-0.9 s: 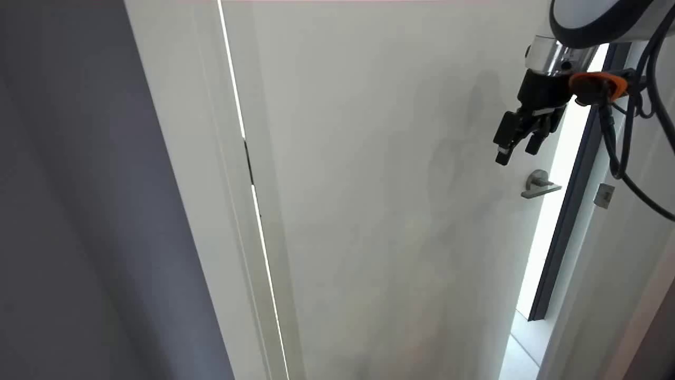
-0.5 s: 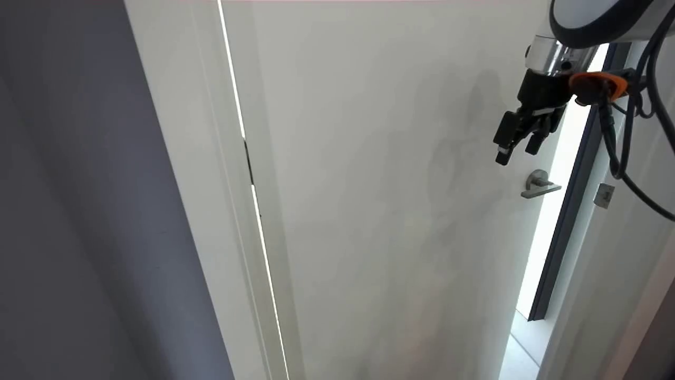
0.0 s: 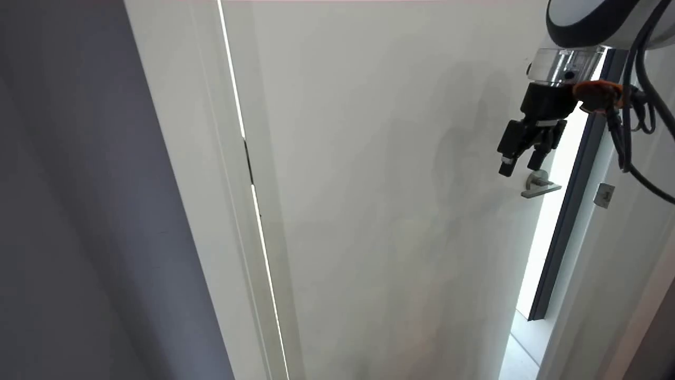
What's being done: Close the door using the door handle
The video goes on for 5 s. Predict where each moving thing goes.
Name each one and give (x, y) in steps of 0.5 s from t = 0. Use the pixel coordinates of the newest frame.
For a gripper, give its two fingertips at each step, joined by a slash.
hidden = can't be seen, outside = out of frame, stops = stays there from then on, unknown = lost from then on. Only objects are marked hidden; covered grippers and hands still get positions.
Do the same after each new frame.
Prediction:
gripper: (532, 169)/(505, 175) (540, 186)/(511, 184) (556, 186)/(522, 183) (555, 191)/(520, 183) (558, 199)/(521, 188) (556, 204)/(520, 187) (552, 209)/(520, 187) (549, 215)/(519, 190) (546, 215)/(518, 190) (550, 220)/(520, 197) (553, 221)/(522, 198)

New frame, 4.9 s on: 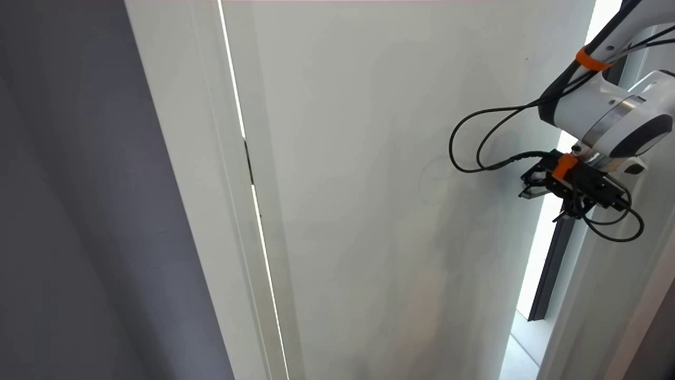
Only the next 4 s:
white door with metal handle: (409, 182) (413, 182) (421, 183) (428, 184) stops
gripper: (553, 220)/(522, 198) (563, 225)/(529, 204) (583, 240)/(545, 218) (605, 244)/(563, 223) (612, 241)/(569, 219) (603, 237)/(559, 215) (597, 232)/(551, 211) (600, 225)/(550, 206) (628, 202)/(573, 188)

